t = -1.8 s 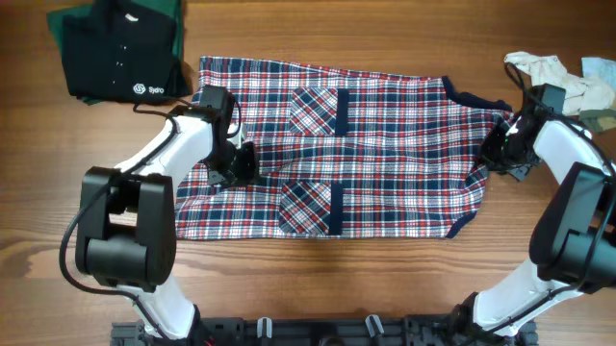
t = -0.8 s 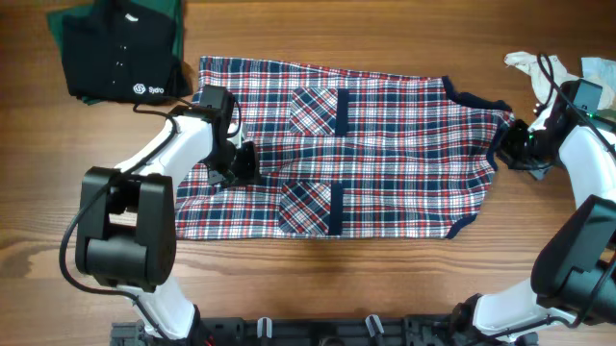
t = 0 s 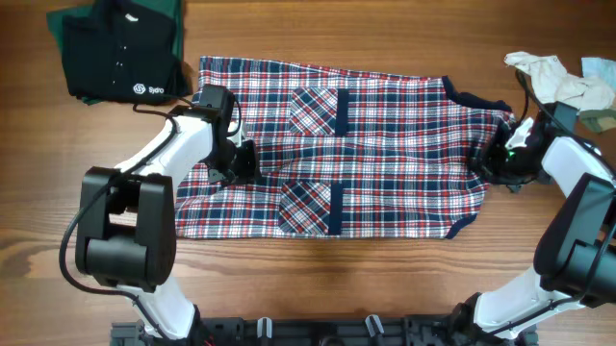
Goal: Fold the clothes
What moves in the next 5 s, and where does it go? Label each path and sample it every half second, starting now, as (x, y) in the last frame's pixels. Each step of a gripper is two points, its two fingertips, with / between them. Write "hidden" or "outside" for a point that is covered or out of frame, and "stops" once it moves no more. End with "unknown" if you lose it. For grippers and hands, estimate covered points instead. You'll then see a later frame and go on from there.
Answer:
robot's left gripper: (248, 180)/(260, 177) (248, 180)/(260, 176) (242, 175)/(267, 168) (231, 184)/(266, 175) (202, 218)/(248, 201) (205, 247)/(249, 229) (207, 241)/(250, 223) (208, 237)/(250, 219) (208, 232)/(235, 218) (169, 230)/(200, 210) (180, 235)/(207, 217)
robot's right gripper: (473, 169)/(473, 169) (488, 183)/(488, 184) (501, 151)/(537, 182) (508, 140)/(546, 176) (441, 197)/(478, 230) (436, 226)/(470, 262) (427, 223)/(457, 258) (427, 219)/(449, 246) (431, 224)/(441, 236) stops

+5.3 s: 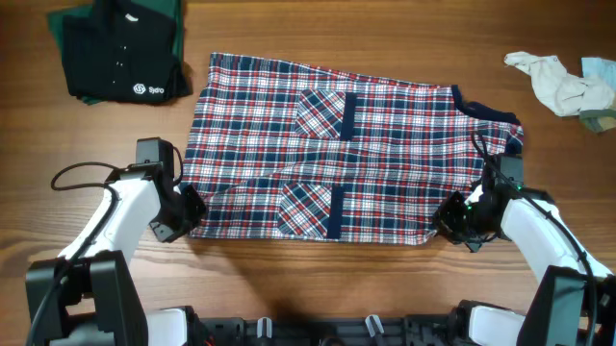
plaid dress with navy trim: (342, 157) (343, 154) (343, 141) (346, 130) (349, 124) (351, 125) stops
robot's left gripper: (195, 226)/(196, 225) (199, 211)/(199, 211) (186, 166)/(186, 166) (176, 106)/(176, 106) (225, 81)/(225, 81) (224, 118)/(235, 114) (220, 130)/(236, 121) (223, 133)/(238, 121) (224, 123)/(237, 110) (224, 121)/(237, 109) (230, 110)/(230, 110)
robot's right gripper: (434, 227)/(434, 227) (434, 212)/(435, 213) (446, 181)/(447, 182) (458, 147)/(458, 148) (454, 141)/(454, 141) (446, 132)/(475, 160) (450, 121)/(479, 150) (430, 126)/(459, 154) (422, 132)/(450, 163) (426, 128)/(449, 161) (435, 143)/(436, 144)

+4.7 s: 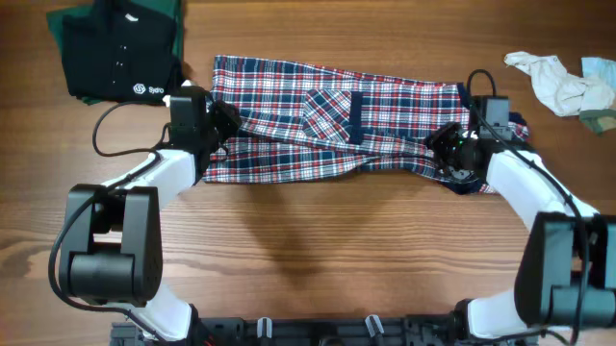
plaid dress with navy trim: (354, 125) (356, 123) (362, 118) (366, 115) (367, 115) (364, 115) (363, 115) (361, 115) (360, 114) (360, 115) (362, 120)
robot's left gripper: (225, 119)/(236, 109) (230, 106)/(230, 106) (225, 68)/(225, 68) (237, 67)/(240, 64) (226, 73)/(249, 59) (244, 93)/(244, 93) (249, 114)/(249, 114) (248, 117)/(250, 116) (251, 114)/(255, 114) (260, 127)/(264, 126) (231, 136)/(237, 134)
robot's right gripper: (428, 140)/(440, 160) (437, 128)/(437, 129) (443, 105)/(444, 105) (441, 106)/(442, 107) (429, 87)/(461, 111) (438, 106)/(438, 106) (417, 125)/(417, 125) (421, 89)/(421, 90) (438, 82)/(438, 82) (407, 132)/(408, 132) (432, 155)/(433, 156)

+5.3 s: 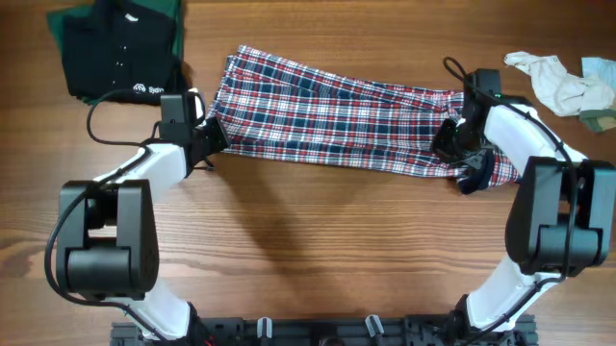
robot's left gripper: (214, 135)/(221, 133) (217, 104)/(227, 102) (253, 127)/(257, 126) stops
robot's right gripper: (445, 159)/(445, 159) (447, 127)/(466, 134) (453, 137)/(454, 137) (506, 143)/(506, 143) (561, 141)/(561, 142) (474, 154)/(475, 154) (467, 183)/(500, 213) (467, 173)/(478, 183) (484, 167)/(484, 168) (489, 170)/(504, 183) (486, 126)/(487, 127)

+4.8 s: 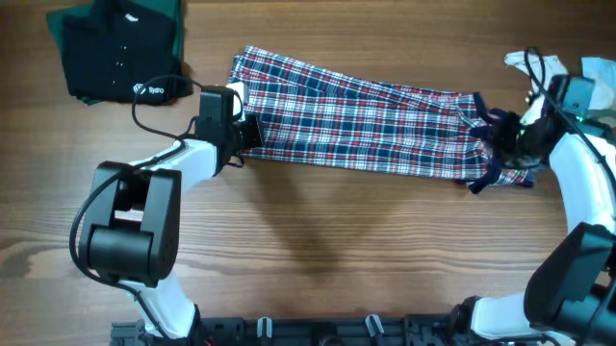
plaid dress with navy trim: (372, 123) (372, 123) (373, 123) (372, 123) (372, 123) (371, 123) (370, 122) (366, 122) (349, 120) (331, 118) (324, 118)
robot's left gripper: (257, 128)/(261, 127) (257, 128)/(261, 127) (257, 128)/(261, 127) (256, 128)/(263, 127) (254, 126)/(278, 124) (252, 125)/(279, 122) (252, 125)/(279, 122) (252, 125)/(279, 122) (249, 124)/(285, 120) (243, 124)/(280, 120) (243, 124)/(280, 120)
robot's right gripper: (490, 140)/(496, 144) (492, 156)/(492, 156) (532, 145)/(540, 150) (517, 125)/(548, 145) (520, 120)/(556, 144) (489, 155)/(526, 176) (499, 151)/(516, 161) (513, 145)/(514, 145) (511, 115)/(512, 116) (426, 110)/(427, 110) (375, 131)/(417, 140)

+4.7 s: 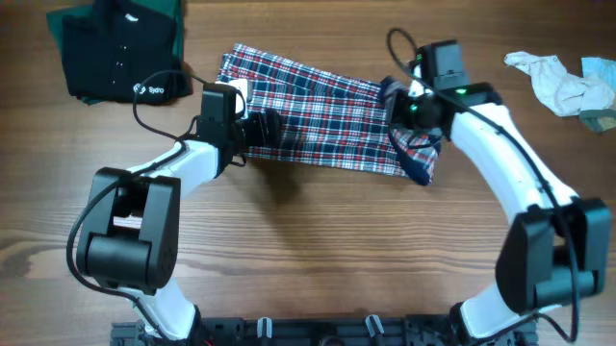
robot's right gripper: (384, 115)/(401, 119) (406, 106)/(452, 119) (392, 162)/(432, 171) (389, 158)/(415, 163) (349, 159)/(365, 159) (337, 130)/(369, 129) (381, 115)/(416, 125) (406, 131)/(406, 131) (341, 137)/(341, 137) (346, 166)/(383, 162) (362, 162)/(395, 138)

